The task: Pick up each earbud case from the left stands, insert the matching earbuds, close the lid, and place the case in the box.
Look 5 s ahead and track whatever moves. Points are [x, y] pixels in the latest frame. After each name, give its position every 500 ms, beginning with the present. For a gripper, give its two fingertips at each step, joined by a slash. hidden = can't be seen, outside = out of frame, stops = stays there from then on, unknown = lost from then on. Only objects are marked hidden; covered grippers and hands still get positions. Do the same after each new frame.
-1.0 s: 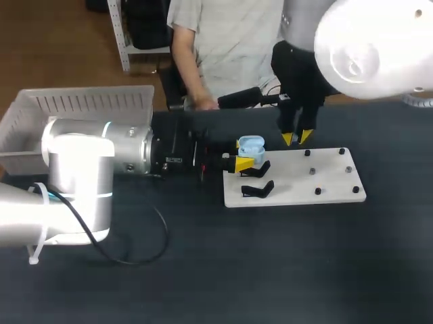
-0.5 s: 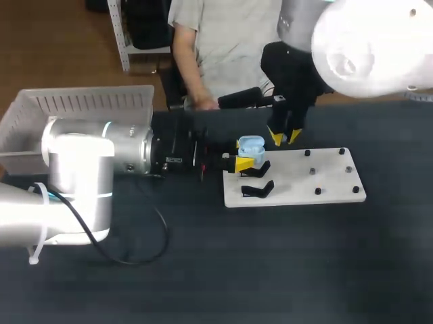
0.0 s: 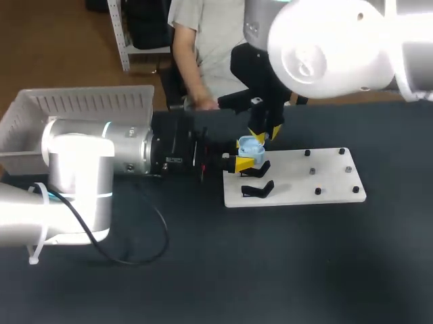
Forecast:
light blue earbud: [266, 137] [254, 141] [250, 143] [249, 143] [248, 144] [248, 144] [248, 146] [249, 148] [249, 148] hidden hidden
robot's right gripper: [263, 140]/[269, 137] [250, 144]/[256, 141] [247, 146]/[252, 142] [246, 146]/[252, 142] [245, 147]/[251, 143] [245, 147]/[251, 143] [245, 148]/[251, 144] [246, 151]/[251, 147] [235, 146]/[258, 132] [251, 122]/[292, 117] [256, 138]/[296, 132]

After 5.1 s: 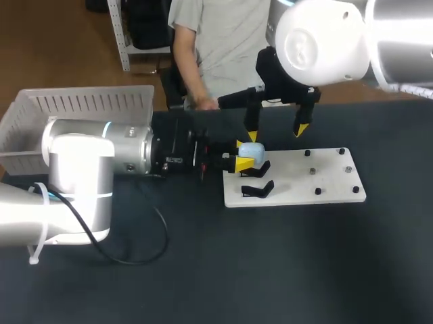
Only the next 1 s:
light blue earbud case: [252, 153] [242, 144] [173, 106]
robot's left gripper: [253, 151]/[253, 160] [244, 141]/[244, 150] [174, 101]/[176, 110]
robot's right gripper: [257, 140]/[296, 134] [285, 109]/[329, 108] [296, 113]/[340, 114]

